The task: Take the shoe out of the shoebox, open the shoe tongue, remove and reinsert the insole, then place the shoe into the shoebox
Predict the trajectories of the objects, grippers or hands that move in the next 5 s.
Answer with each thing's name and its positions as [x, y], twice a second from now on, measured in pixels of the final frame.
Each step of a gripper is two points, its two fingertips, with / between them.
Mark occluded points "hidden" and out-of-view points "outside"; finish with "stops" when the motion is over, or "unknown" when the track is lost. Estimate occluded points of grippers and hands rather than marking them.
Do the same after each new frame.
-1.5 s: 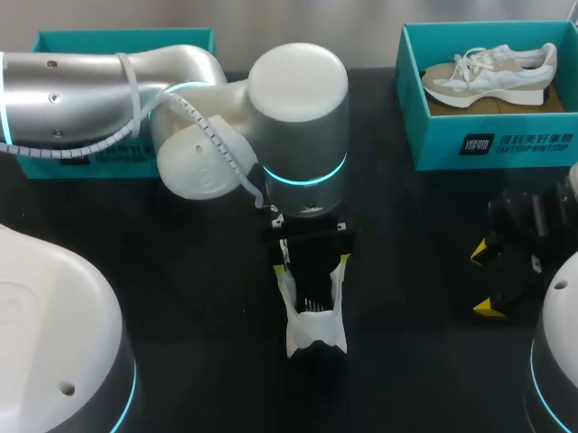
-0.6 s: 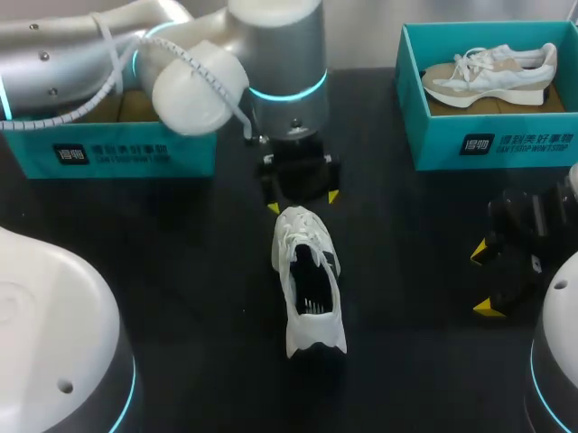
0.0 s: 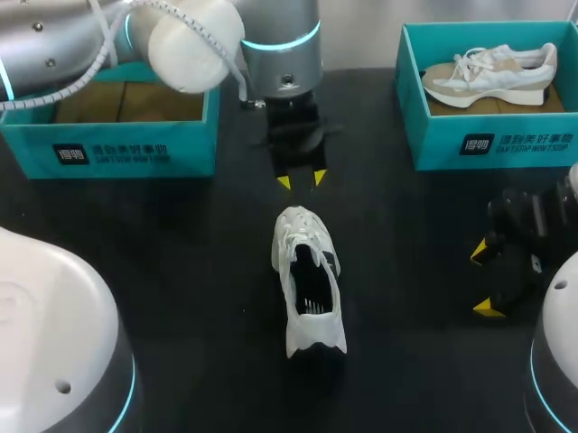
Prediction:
robot's left gripper: [313, 186]/[290, 190] [319, 205]/[300, 207] [318, 236]/[303, 237] [311, 269]/[300, 270] [308, 273]/[298, 274] [318, 272]/[303, 274] [309, 251]/[270, 267] [314, 254]/[265, 279] [305, 257]/[274, 295] [308, 285]/[304, 330] [317, 302]/[318, 351]

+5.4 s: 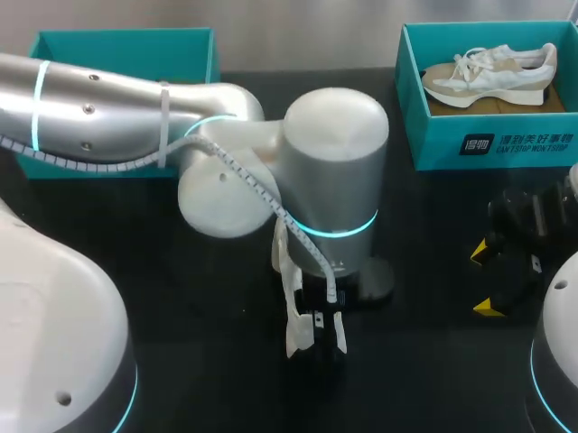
white sneaker with black logo: [310, 283] [310, 283] [310, 283] [311, 281] [314, 267] [315, 230] [313, 175] [315, 159] [300, 124] [255, 80] [225, 56]
robot's left gripper: [320, 321]/[325, 370] [319, 327]/[323, 376] [317, 336]/[322, 377] [320, 353]/[322, 365] [323, 347]/[325, 357] [317, 310]/[319, 319] [314, 242]/[315, 250] [317, 225]/[317, 234] [301, 193]/[302, 202] [246, 114]/[246, 122] [228, 109]/[227, 117]

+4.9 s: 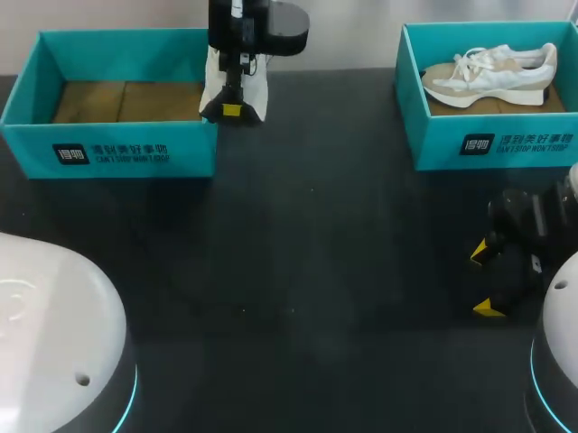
white sneaker with black logo: [236, 63] [180, 28] [118, 16] [98, 16] [90, 16] [99, 20] [107, 25] [104, 40] [99, 43] [99, 43] [105, 56]
robot's left gripper: [232, 112]/[231, 119] [172, 69]/[172, 75] [109, 45]/[109, 51] [65, 37]/[63, 42] [49, 39]/[42, 44] [46, 40]/[38, 44] [27, 34]/[17, 36] [26, 52]/[16, 51] [21, 44]/[11, 44] [22, 43]/[13, 42] [33, 63]/[24, 63]

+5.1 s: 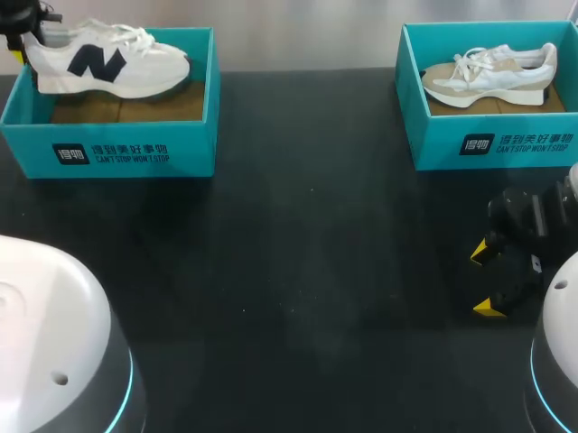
white sneaker with black logo: [107, 61] [106, 84] [109, 99] [117, 110] [121, 121] [123, 124] stops
robot's left gripper: [36, 68]/[27, 68] [38, 90]/[29, 90] [38, 110]/[30, 110] [50, 121]/[41, 121] [54, 134]/[46, 133] [58, 140]/[50, 139] [66, 140]/[47, 140] [75, 121]/[34, 120] [62, 99]/[15, 96] [48, 80]/outside [45, 78]/outside
robot's right gripper: [479, 315]/[475, 269] [478, 315]/[475, 269] [478, 315]/[475, 269] [478, 315]/[475, 269] [478, 315]/[475, 269] [478, 315]/[475, 269] [478, 315]/[475, 269] [478, 315]/[475, 269] [478, 315]/[475, 269] [478, 315]/[475, 269] [486, 270]/[494, 228]

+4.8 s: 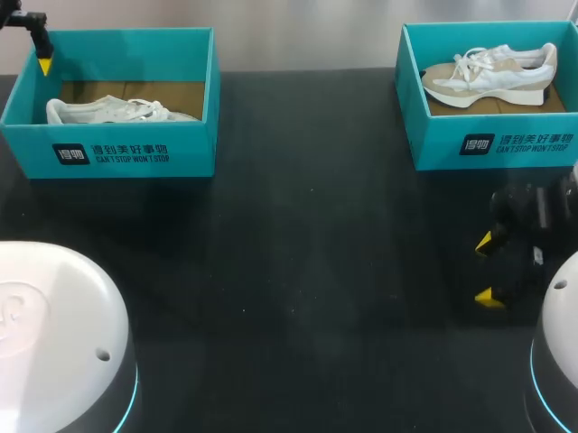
robot's right gripper: [480, 304]/[480, 260] [497, 217]/[516, 183] [495, 191]/[519, 159] [516, 123]/[558, 98] [522, 80]/[570, 61] [536, 55]/outside [530, 27]/outside [526, 24]/[576, 13] [518, 34]/[564, 23] [520, 43]/[564, 35] [526, 58]/[568, 52]

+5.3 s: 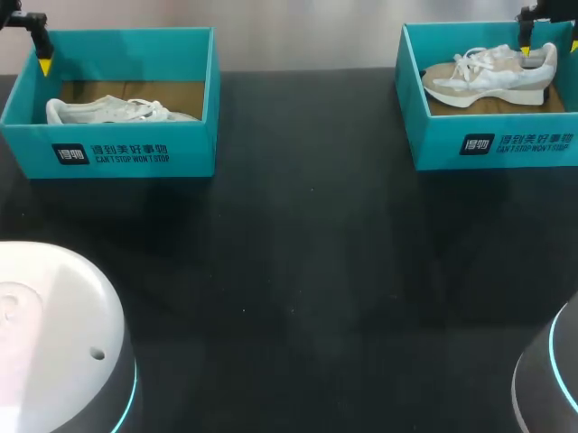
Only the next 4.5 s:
beige and white sneaker: [491, 77] [491, 77] [491, 77] [491, 77] [491, 77] [487, 77] [485, 69] [491, 47] [496, 41] [494, 27]
robot's right gripper: [527, 61]/[567, 56] [536, 69]/[564, 65] [536, 77]/[562, 74] [533, 84]/[560, 81] [529, 88]/[555, 87] [537, 87]/[547, 86] [539, 76]/[549, 75] [553, 52]/[563, 51] [560, 44]/[571, 43] [564, 29]/[575, 27]

